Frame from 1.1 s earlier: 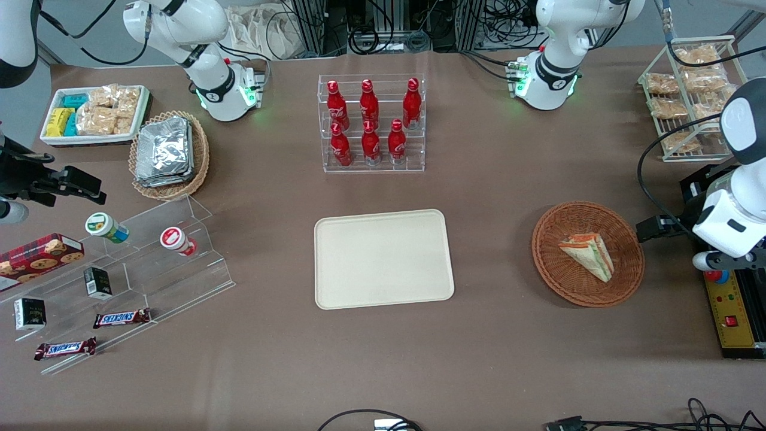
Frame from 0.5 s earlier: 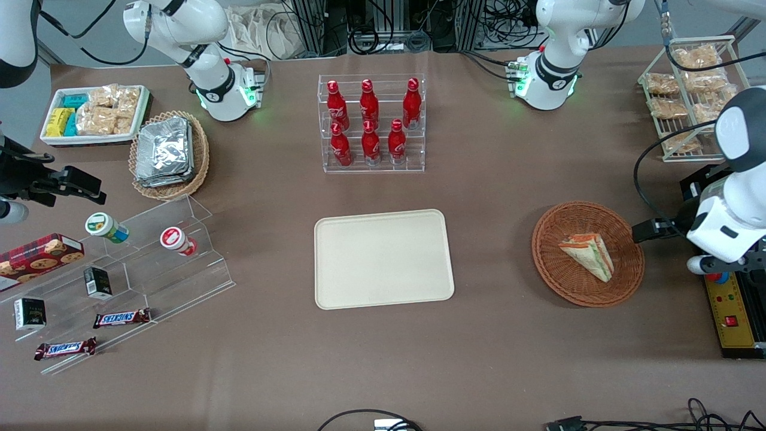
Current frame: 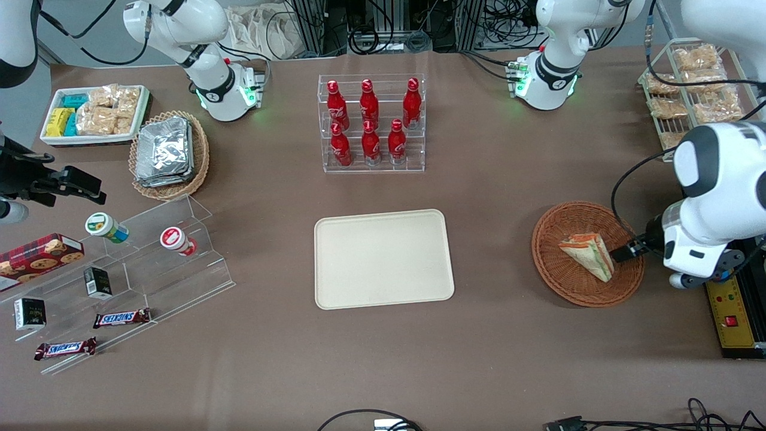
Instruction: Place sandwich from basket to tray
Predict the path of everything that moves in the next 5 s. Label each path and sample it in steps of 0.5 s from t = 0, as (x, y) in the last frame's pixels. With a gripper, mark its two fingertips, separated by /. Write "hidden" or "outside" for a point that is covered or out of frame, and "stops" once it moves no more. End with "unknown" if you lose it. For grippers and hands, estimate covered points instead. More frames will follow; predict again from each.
wrapped triangular sandwich: (589, 255) (588, 255) (587, 254) (586, 256) (603, 254) (587, 247) (525, 243) (470, 245) hidden hidden hidden
gripper: (615, 255)/(648, 238) (587, 273)/(609, 251) (590, 270)/(610, 247) (580, 269)/(594, 249) (597, 262)/(604, 253) (620, 241)/(627, 237) (527, 235)/(535, 233) (448, 250)/(455, 248) (427, 260)/(434, 258) (422, 258)/(433, 256) (413, 258)/(444, 251)

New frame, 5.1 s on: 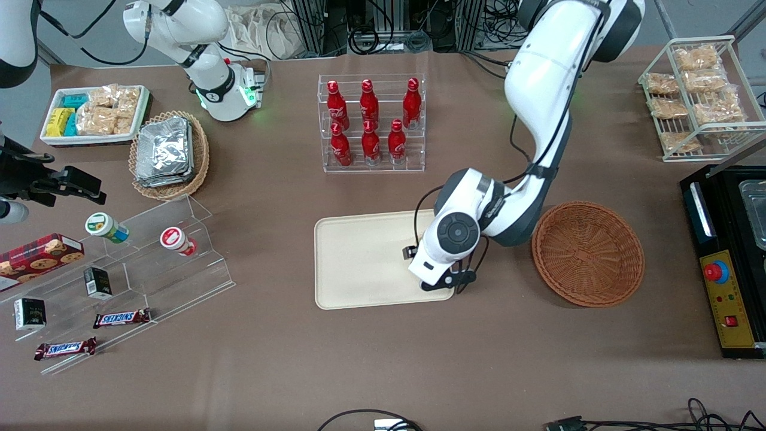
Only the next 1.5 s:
gripper: (414, 255)/(446, 249) (438, 230)/(472, 220) (503, 217)/(538, 207) (616, 234)/(653, 217)

